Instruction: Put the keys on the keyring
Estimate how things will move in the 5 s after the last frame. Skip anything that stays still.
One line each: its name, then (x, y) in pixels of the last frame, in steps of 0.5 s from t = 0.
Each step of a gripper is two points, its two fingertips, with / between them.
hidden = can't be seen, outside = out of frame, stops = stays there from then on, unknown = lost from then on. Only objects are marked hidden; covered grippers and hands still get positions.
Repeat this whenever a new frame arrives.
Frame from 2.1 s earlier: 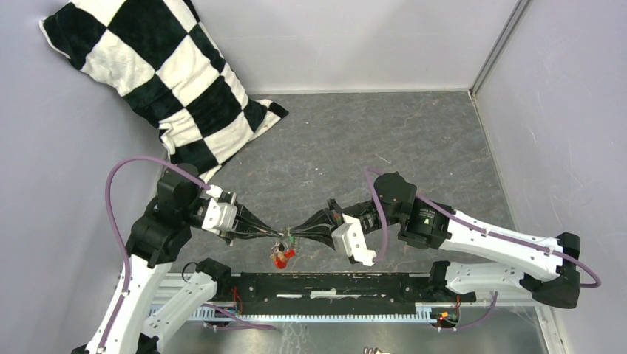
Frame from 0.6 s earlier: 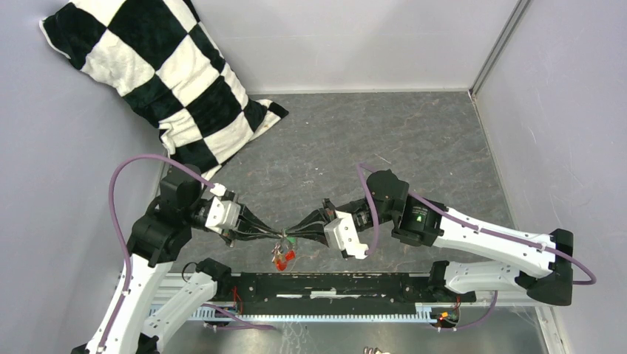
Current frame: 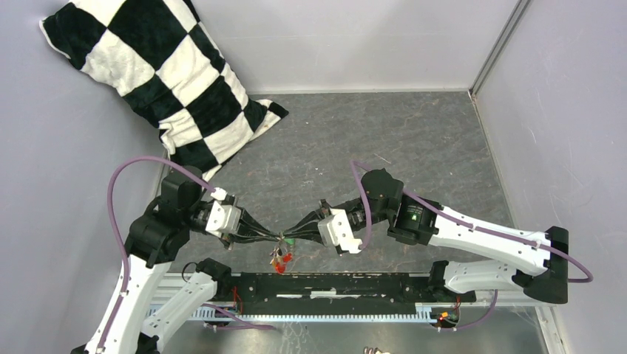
keyring with red-tagged keys: (281, 253) (283, 254) (282, 254) (282, 253) (287, 244) (288, 236) stops
green-tagged key: (288, 241) (283, 238) (282, 237) (284, 236) (285, 228) (284, 220) (285, 217) (285, 217) (284, 215) stops
robot's left gripper: (279, 238)/(279, 238) (279, 238)/(279, 238) (279, 239)/(279, 239) (278, 238)/(278, 238) (280, 230)/(280, 230) (282, 217)/(282, 217) stops
robot's right gripper: (283, 234)/(283, 234) (279, 233)/(279, 233) (274, 231)/(274, 231) (274, 230)/(273, 226) (272, 221)/(270, 211) (273, 211)/(271, 197) (274, 211)/(271, 194) (276, 212)/(273, 195) (278, 213)/(275, 195) stops

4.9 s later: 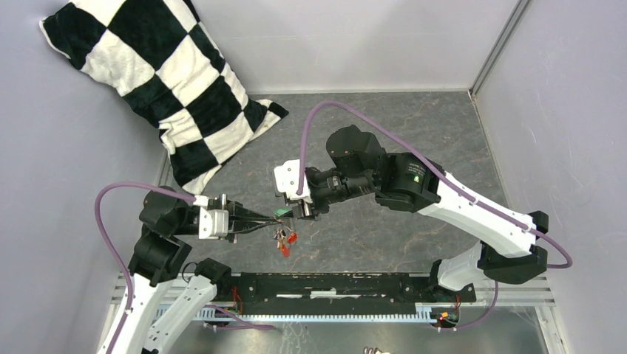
keyring with red-tagged keys: (285, 237) (285, 231) (285, 227) (286, 226) (285, 224) (285, 224) (286, 224) (288, 223) (290, 225) (291, 228) (291, 231)
robot's left gripper: (281, 220)/(281, 220) (281, 218)/(281, 218) (281, 207)/(281, 207) (281, 207)/(281, 207) (281, 207)/(281, 207) (281, 207)/(281, 207) (280, 208)/(280, 208) (280, 207)/(280, 207) (274, 212)/(275, 220) (275, 207)/(276, 216) (279, 212)/(279, 218)
robot's right gripper: (280, 216)/(276, 196) (285, 209)/(282, 188) (285, 210)/(282, 194) (281, 209)/(279, 197) (279, 209)/(278, 201) (278, 208)/(278, 204) (280, 207)/(279, 203) (280, 205)/(280, 205) (284, 207)/(284, 207) (285, 212)/(285, 212) (285, 213)/(285, 213)

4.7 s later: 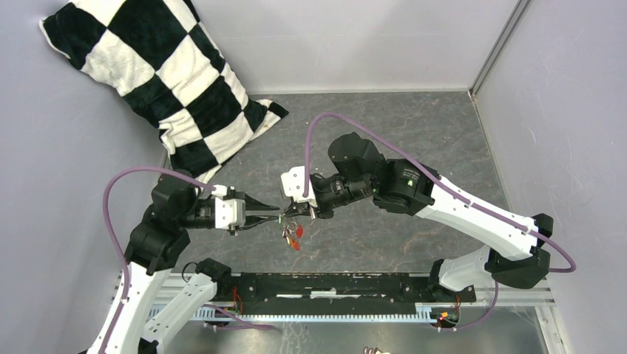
robot's left gripper: (280, 210)/(280, 215) (278, 215)/(278, 221) (278, 218)/(278, 218) (278, 220)/(278, 220) (278, 221)/(278, 221) (274, 223)/(274, 223) (271, 227)/(271, 227) (271, 229)/(271, 229) (268, 226)/(268, 232) (270, 213)/(271, 220) (274, 204)/(275, 214)

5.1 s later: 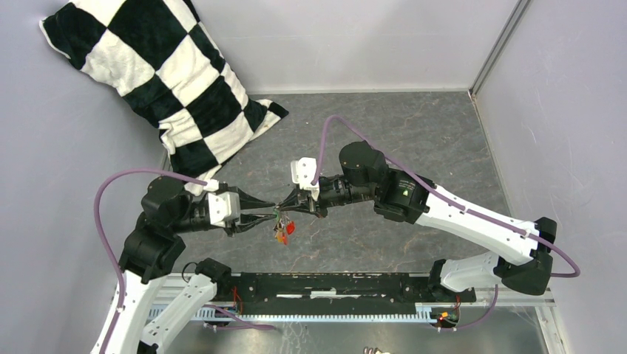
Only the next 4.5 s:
robot's left gripper: (276, 205)/(277, 214) (277, 210)/(277, 210) (276, 206)/(276, 206) (275, 206)/(275, 206) (273, 206)/(274, 216) (271, 211)/(272, 221) (270, 206)/(271, 217) (267, 206)/(269, 215) (267, 215)/(267, 216) (266, 219)/(266, 219)

